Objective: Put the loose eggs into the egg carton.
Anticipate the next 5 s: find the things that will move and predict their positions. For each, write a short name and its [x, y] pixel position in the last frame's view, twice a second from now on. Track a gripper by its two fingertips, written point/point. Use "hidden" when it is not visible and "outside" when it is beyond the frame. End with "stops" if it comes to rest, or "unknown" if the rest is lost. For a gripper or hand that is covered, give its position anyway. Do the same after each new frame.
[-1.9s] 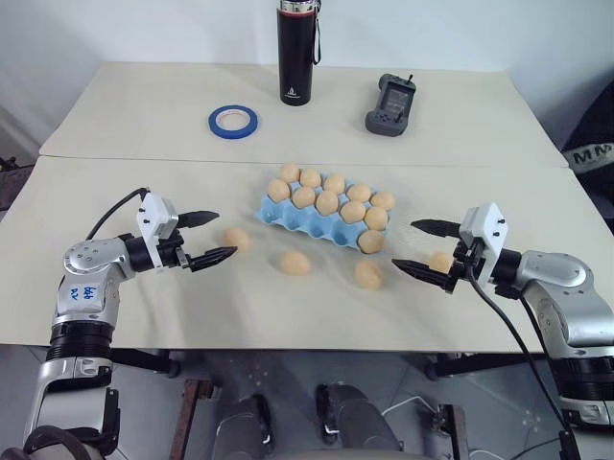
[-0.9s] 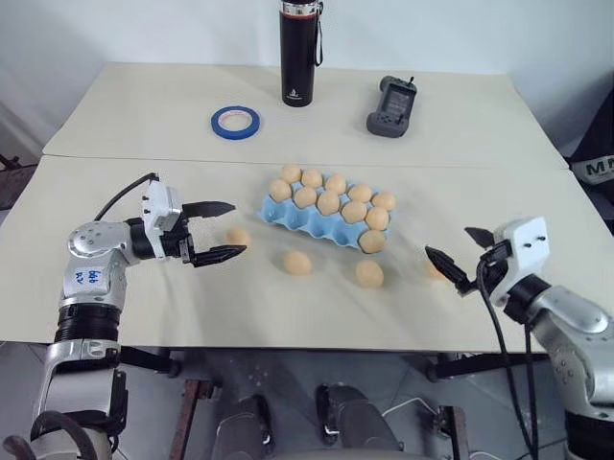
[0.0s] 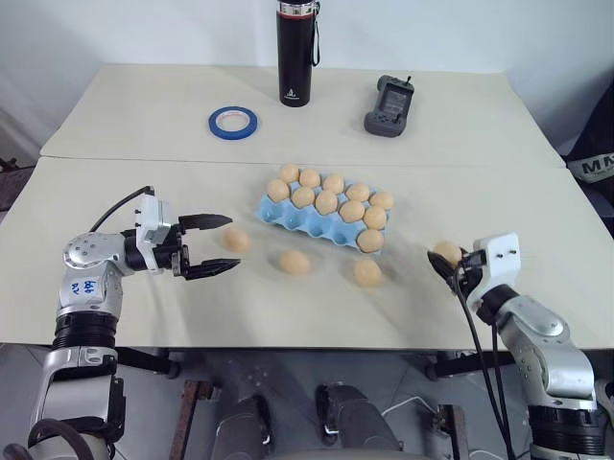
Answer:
brown egg: [446, 255] [381, 198] [346, 219] [345, 232] [340, 231] [342, 231] [337, 230] [327, 229] [323, 229] stops
brown egg: [367, 273] [367, 273] [367, 273] [371, 274] [365, 273] [366, 273] [368, 271] [376, 263] [330, 213] [303, 212] [298, 215]
blue egg carton: [323, 211] [323, 211] [323, 211] [327, 211] [320, 211] [323, 211] [320, 209] [314, 207] [311, 206] stops
left gripper: [233, 220]/[241, 261] [211, 226]/[224, 265] [174, 228]/[194, 264] [169, 235]/[191, 271] [164, 231]/[187, 267] [156, 237]/[178, 272] [152, 234]/[177, 270] [155, 228]/[181, 264] stops
right gripper: [459, 248]/[427, 251] [389, 188]/[360, 200] [353, 208]/[329, 223] [361, 199]/[332, 231] [419, 270]/[394, 301] [393, 260]/[364, 285] [367, 257]/[349, 274] [367, 249]/[353, 264] [325, 201]/[311, 216] [299, 182]/[278, 204] [321, 195]/[299, 225]

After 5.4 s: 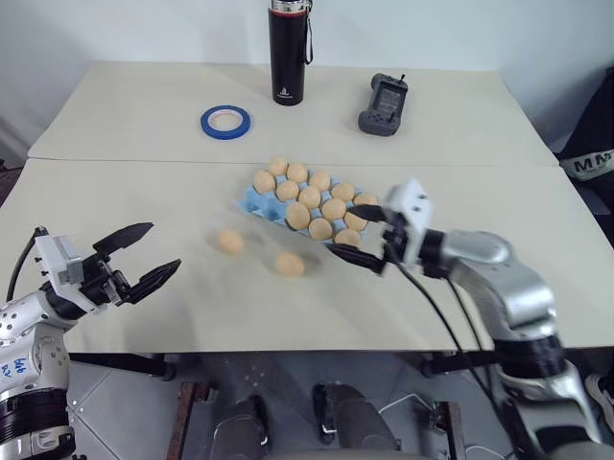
brown egg: [320, 229] [323, 229] [324, 229] [323, 229] [322, 229] [319, 229] [316, 229] [313, 228] [311, 236] [311, 239] [314, 240]
brown egg: [297, 216] [301, 216] [302, 216] [301, 216] [300, 216] [297, 216] [294, 217] [290, 217] [289, 223] [290, 227] [293, 228]
brown egg: [290, 264] [293, 264] [294, 264] [292, 262] [290, 252] [282, 215] [275, 213] [268, 211] [267, 219] [269, 223] [272, 224]
blue egg carton: [308, 206] [312, 206] [313, 206] [311, 206] [310, 206] [308, 206] [304, 206] [301, 206] [299, 214] [301, 218] [304, 220]
left gripper: [153, 224]/[181, 260] [149, 226]/[177, 260] [149, 226]/[177, 261] [149, 228]/[178, 265] [145, 229]/[175, 265] [144, 229]/[175, 265] [143, 227]/[175, 262] [142, 226]/[175, 260] [124, 225]/[161, 256] [128, 237]/[167, 263] [157, 242]/[193, 265]
right gripper: [346, 209]/[326, 246] [387, 242]/[370, 280] [336, 245]/[319, 283] [292, 240]/[277, 273] [284, 236]/[272, 259] [279, 192]/[263, 216] [275, 175]/[254, 202] [271, 157]/[245, 189] [349, 200]/[330, 237] [386, 228]/[370, 265] [389, 245]/[373, 281]

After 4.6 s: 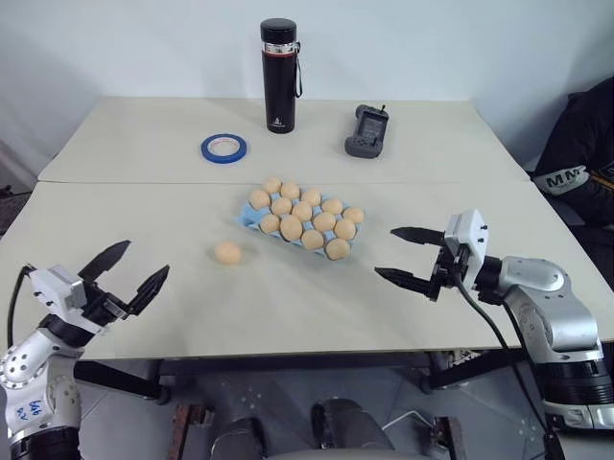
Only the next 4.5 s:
brown egg: [312, 240] [315, 241] [321, 241] [323, 242] [324, 239] [330, 236] [332, 234] stops
brown egg: [291, 227] [294, 228] [300, 229] [303, 230] [304, 226] [309, 223] stops
brown egg: [270, 223] [272, 224] [280, 225] [282, 226] [284, 221] [289, 218] stops
brown egg: [227, 252] [231, 252] [239, 252] [242, 252] [242, 250] [247, 245] [255, 207] [266, 188] [269, 198] [269, 201]
blue egg carton: [301, 218] [304, 220] [311, 222] [313, 224] [314, 220] [320, 217] [322, 214] stops
left gripper: [130, 241]/[169, 265] [163, 242]/[199, 265] [194, 234]/[226, 255] [224, 229]/[252, 251] [235, 231]/[260, 251] [242, 231]/[265, 246] [249, 195]/[273, 209] [260, 177]/[284, 191] [261, 175]/[289, 193] [233, 191]/[257, 214]
right gripper: [390, 231]/[374, 268] [389, 248]/[372, 284] [379, 251]/[363, 286] [371, 253]/[355, 288] [373, 250]/[354, 285] [372, 250]/[353, 285] [374, 249]/[355, 283] [376, 250]/[357, 283] [378, 249]/[359, 282] [384, 232]/[366, 267]

